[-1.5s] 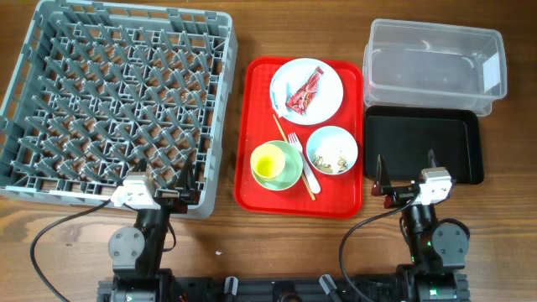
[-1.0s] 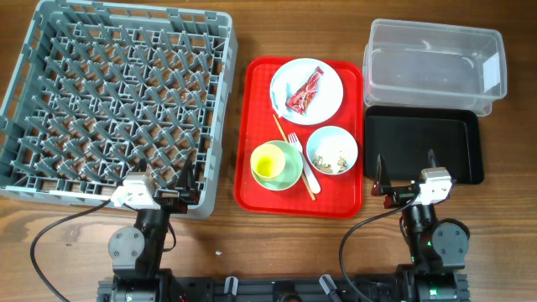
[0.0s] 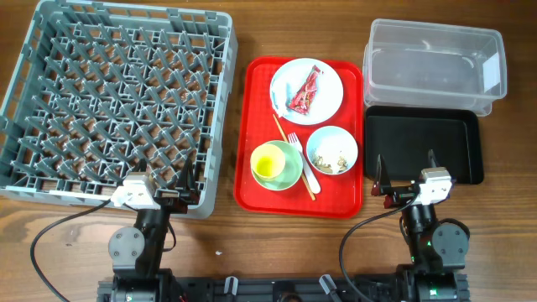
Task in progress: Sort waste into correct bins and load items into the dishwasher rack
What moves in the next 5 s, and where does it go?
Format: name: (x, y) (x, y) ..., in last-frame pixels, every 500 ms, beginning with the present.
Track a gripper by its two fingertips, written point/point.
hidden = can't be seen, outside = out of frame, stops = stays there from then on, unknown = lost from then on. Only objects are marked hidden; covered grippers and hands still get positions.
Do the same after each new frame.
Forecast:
red wrapper: (305, 91) (305, 91) (305, 91) (305, 91) (305, 92) (303, 94) (303, 95) (304, 96) (381, 54) (397, 56) (394, 69)
robot's left gripper: (146, 160)/(188, 160) (136, 166)/(180, 158) (134, 159)/(178, 149) stops
robot's right gripper: (381, 155)/(428, 151) (376, 139)/(422, 134) (365, 111)/(407, 110) (300, 57)/(341, 61) (298, 95)/(324, 101) (294, 90)/(321, 97) (295, 93)/(317, 99) (308, 101)/(308, 101) (380, 50)/(380, 50) (363, 43)/(398, 58) (271, 98)/(301, 95)

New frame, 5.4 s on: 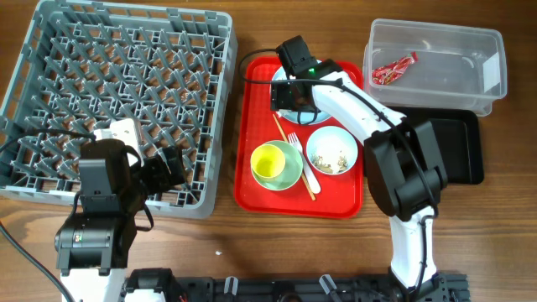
crumpled white napkin: (282, 98) hidden hidden (402, 64) (405, 60) (404, 67) (409, 81) stops
light blue bowl: (331, 150) (331, 150) (331, 150) (331, 150) (331, 150) (331, 150) (331, 150) (331, 150) (332, 149) (336, 136) (372, 124)
rice and food scraps: (330, 159) (330, 159) (330, 159) (330, 159) (330, 159) (330, 159) (330, 159) (330, 159) (332, 158) (337, 146) (375, 133)
robot's right gripper: (277, 101)/(304, 103) (289, 104)/(303, 106) (297, 106)/(297, 106) (387, 49)/(388, 49) (380, 59)/(414, 73) (352, 115)/(384, 121) (306, 133)/(338, 139) (301, 143)/(323, 149) (310, 144)/(310, 145) (307, 136)/(307, 136) (352, 115)/(352, 115)

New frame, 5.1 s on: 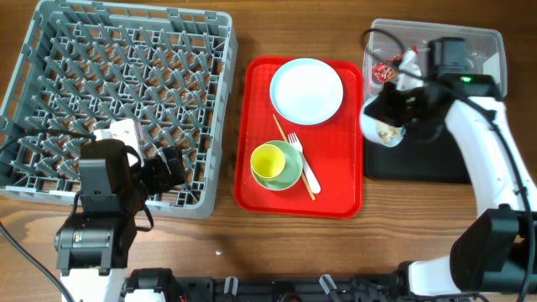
light blue bowl: (383, 122) (388, 128) (409, 117) (409, 117) (409, 117) (409, 117) (407, 117) (404, 119) (361, 68) (312, 82) (304, 90)
rice and food scraps: (388, 130) (398, 140) (415, 145) stops
robot's right gripper: (368, 111)/(368, 111) (388, 114)/(388, 114) (421, 99)/(421, 99) (420, 102)/(420, 102) (420, 101)/(420, 101) (418, 103)/(417, 103) (413, 108)/(413, 108) (406, 111)/(406, 111) (350, 68)/(350, 67) (289, 93)/(289, 93) (283, 108)/(295, 105)

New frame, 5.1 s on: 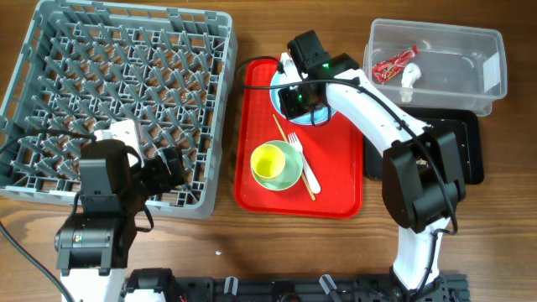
yellow cup: (268, 162) (268, 162) (268, 162) (277, 132) (287, 101) (269, 108) (243, 121) (243, 115) (244, 113) (244, 111) (226, 107)
robot's left gripper: (134, 161)/(179, 151) (134, 161)/(179, 151) (134, 161)/(179, 151) (134, 161)/(179, 151) (173, 135)/(211, 136) (224, 100)/(240, 132) (240, 113)/(246, 151) (240, 109)/(248, 144) (240, 104)/(248, 132) (241, 107)/(247, 128) (218, 104)/(228, 114)
robot's right gripper: (284, 112)/(297, 107) (286, 125)/(307, 119) (274, 161)/(293, 158) (287, 167)/(288, 167) (310, 98)/(310, 98) (282, 106)/(282, 107) (241, 136)/(241, 136) (250, 122)/(250, 122) (254, 118)/(254, 118) (254, 118)/(254, 119) (267, 107)/(275, 112)

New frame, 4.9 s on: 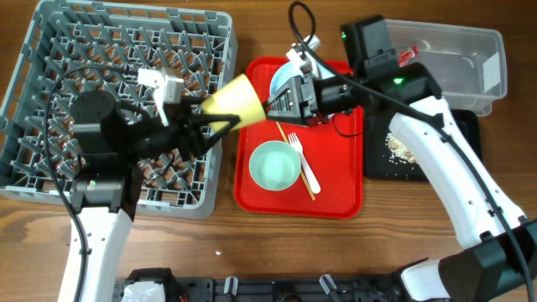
yellow cup: (234, 104) (177, 124) (161, 142) (160, 153) (163, 157) hidden (160, 154) stops
green bowl: (275, 165) (275, 165) (275, 165) (275, 165) (275, 165) (275, 165) (275, 164) (275, 162) (243, 137) (199, 102) (161, 76)
robot's left gripper: (226, 105)/(235, 118) (162, 138)/(181, 132) (137, 157)/(157, 146) (143, 168)/(167, 154) (138, 138)/(178, 122) (247, 132)/(287, 142) (290, 177)/(308, 187) (297, 177)/(298, 178) (274, 122)/(274, 122) (192, 63)/(192, 63) (166, 73)/(166, 73)
robot's right gripper: (261, 111)/(267, 115) (329, 122)/(344, 126) (374, 124)/(392, 128) (375, 127)/(392, 130) (362, 125)/(406, 132) (402, 115)/(445, 135) (410, 115)/(452, 138) (409, 116)/(451, 140) (409, 118)/(451, 141) stops

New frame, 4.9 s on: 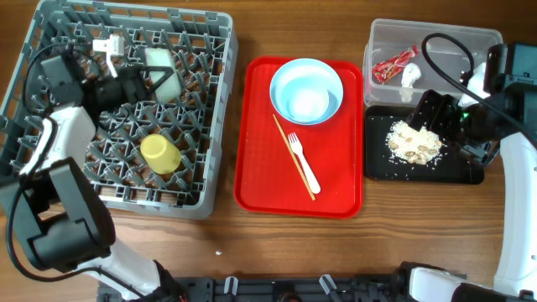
light blue bowl: (306, 91) (306, 91) (306, 91) (306, 91) (306, 91) (306, 91) (302, 87) (296, 81) (246, 68) (196, 55) (172, 67)
green bowl: (164, 75) (153, 81) (144, 93) (142, 95) (142, 95) (142, 95) (142, 95) (142, 95) (142, 96) stops
robot's left gripper: (172, 71)/(172, 71) (155, 79)/(156, 78) (121, 104)/(123, 88) (139, 85)/(170, 77) (254, 40)/(298, 47) (315, 92)/(351, 105) (315, 106)/(318, 108) (319, 81)/(319, 81) (231, 32)/(231, 32) (194, 45)/(194, 45) (161, 53)/(164, 42)
robot's right gripper: (408, 120)/(451, 143) (408, 122)/(451, 145) (408, 122)/(450, 146) (408, 123)/(451, 145) (425, 129)/(470, 154) (425, 130)/(470, 154) (425, 131)/(470, 155) stops

